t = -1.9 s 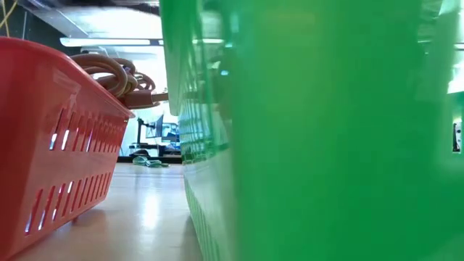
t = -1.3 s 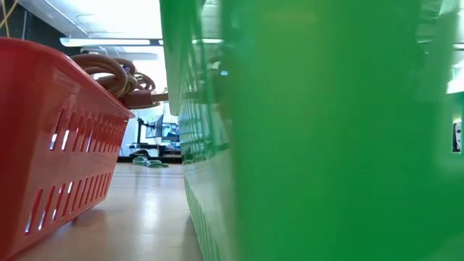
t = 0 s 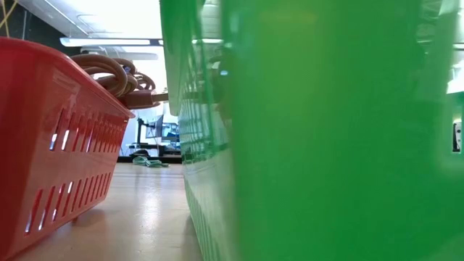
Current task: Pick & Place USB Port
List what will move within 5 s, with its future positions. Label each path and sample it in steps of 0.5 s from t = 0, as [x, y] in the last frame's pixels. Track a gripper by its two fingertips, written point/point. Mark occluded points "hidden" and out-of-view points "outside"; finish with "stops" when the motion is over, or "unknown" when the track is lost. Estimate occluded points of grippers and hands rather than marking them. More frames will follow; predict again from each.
left gripper: outside outside [115, 135]/[124, 131] [126, 149]/[137, 145] [140, 153]/[152, 151] [146, 156]/[159, 154] [139, 163]/[152, 160] [150, 165]/[155, 164] outside outside outside

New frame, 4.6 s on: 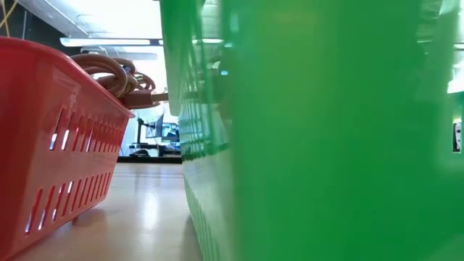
green plastic basket: [319, 130] [319, 130] [319, 130] [257, 136] [232, 138] stops
pale green USB cable: hidden hidden hidden [289, 138] [282, 139] [277, 139] stops
right gripper: outside outside outside outside outside [295, 55]/[312, 64] [275, 61]/[286, 68] [257, 88]/[264, 94] [257, 128]/[268, 131] [250, 143]/[264, 146] [244, 157]/[259, 160]

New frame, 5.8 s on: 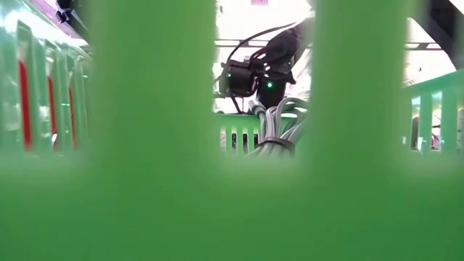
pale green USB cable: [277, 139] [277, 139] [277, 139] [277, 139] [278, 139] [283, 137] [287, 135] stops
dark green USB cable: hidden hidden hidden hidden [354, 60] [331, 86] [308, 112] stops
right gripper: [248, 163]/[252, 164] [245, 139]/[249, 141] outside outside [342, 41]/[370, 41] [313, 49]/[374, 44] [284, 57]/[377, 47] outside outside outside outside

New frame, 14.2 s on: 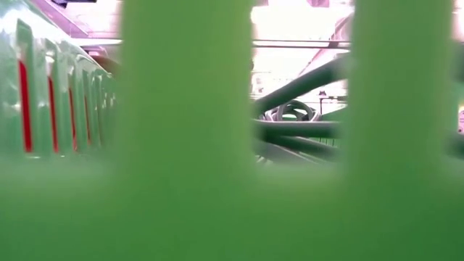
left gripper: outside outside [104, 42]/[107, 38] [91, 53]/[95, 49] [78, 64]/[83, 61] [80, 63]/[84, 60] [102, 51]/[104, 46] stops

